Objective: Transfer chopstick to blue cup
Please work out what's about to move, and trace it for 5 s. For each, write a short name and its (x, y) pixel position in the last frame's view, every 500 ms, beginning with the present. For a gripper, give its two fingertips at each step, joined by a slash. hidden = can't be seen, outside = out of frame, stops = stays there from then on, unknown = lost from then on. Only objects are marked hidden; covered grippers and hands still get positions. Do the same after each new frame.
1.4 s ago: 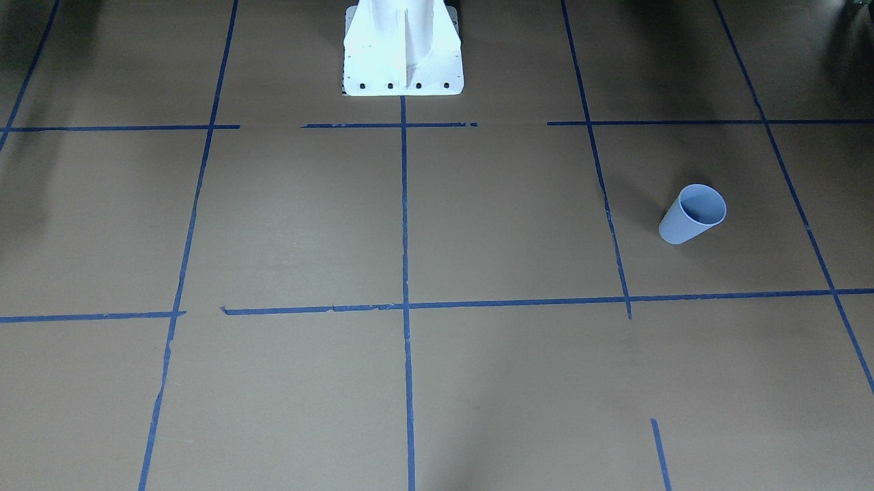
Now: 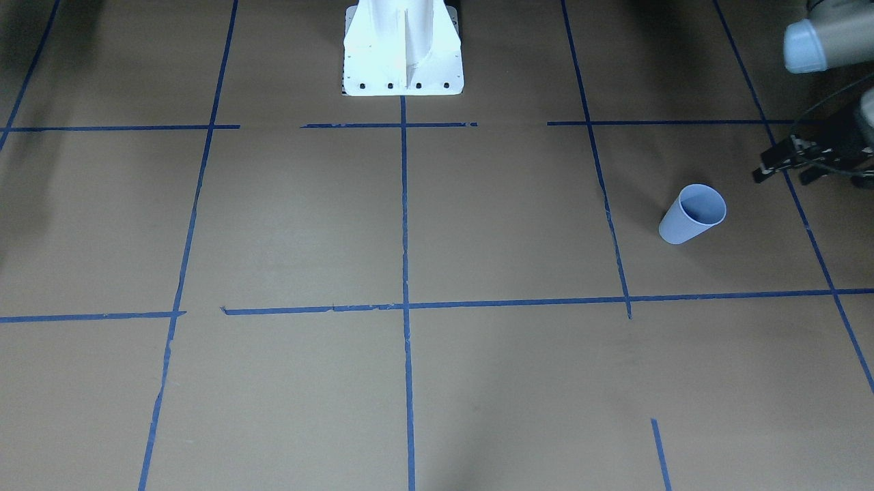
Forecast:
blue cup: (692, 214) (692, 214) (687, 214) (670, 213) (572, 207) (466, 201) (403, 198) stops
robot's left gripper: (798, 182)/(754, 180) (757, 189)/(713, 191) (729, 204)/(700, 206) (691, 208)/(689, 208) (557, 192)/(555, 192) (447, 188)/(444, 188) (423, 188)/(421, 188) (420, 187)/(417, 187) (447, 177)/(414, 176) (499, 170)/(447, 168) (504, 167)/(451, 165)

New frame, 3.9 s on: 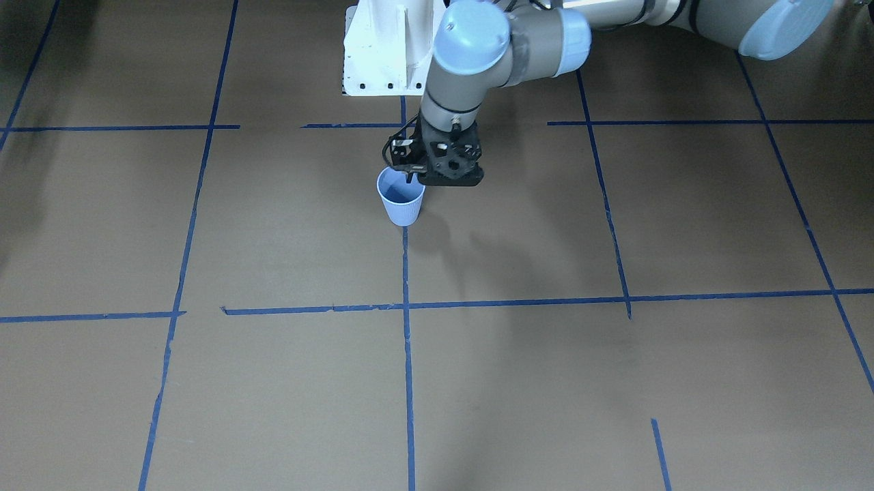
robot's left gripper: (436, 180)/(411, 180) (495, 170)/(443, 168) (503, 167)/(451, 166) (504, 164)/(451, 162) (503, 159)/(450, 156) (507, 144)/(453, 141) (511, 142)/(456, 139) (512, 143)/(457, 140) (511, 141)/(457, 138) (512, 142)/(457, 138) (525, 142)/(471, 140)

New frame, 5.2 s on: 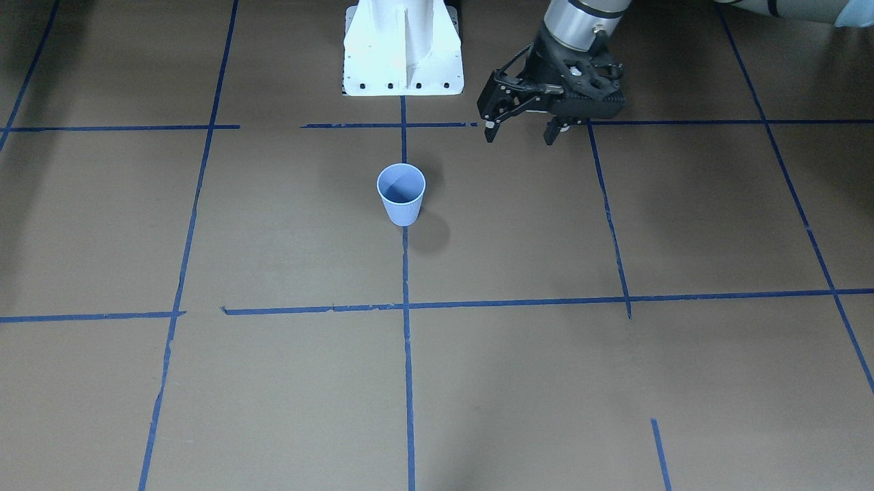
pink chopstick: hidden (100, 175) (184, 173) (281, 171) (369, 169) (374, 169) (393, 191) stops
robot's left gripper: (543, 143)/(489, 141) (608, 152)/(552, 147) (631, 155)/(576, 152) (638, 156)/(583, 154) (639, 156)/(584, 154) (638, 156)/(583, 153) (640, 156)/(584, 154) (711, 164)/(653, 158) (826, 165)/(763, 152) outside/(857, 152) outside/(871, 139)
robot's right gripper: outside (3, 195)/(1, 196) (225, 191)/(221, 193) (327, 181)/(323, 182) (350, 168)/(345, 169) (360, 166)/(355, 166) (380, 155)/(344, 159) (261, 160)/(205, 161) (20, 195)/outside outside outside

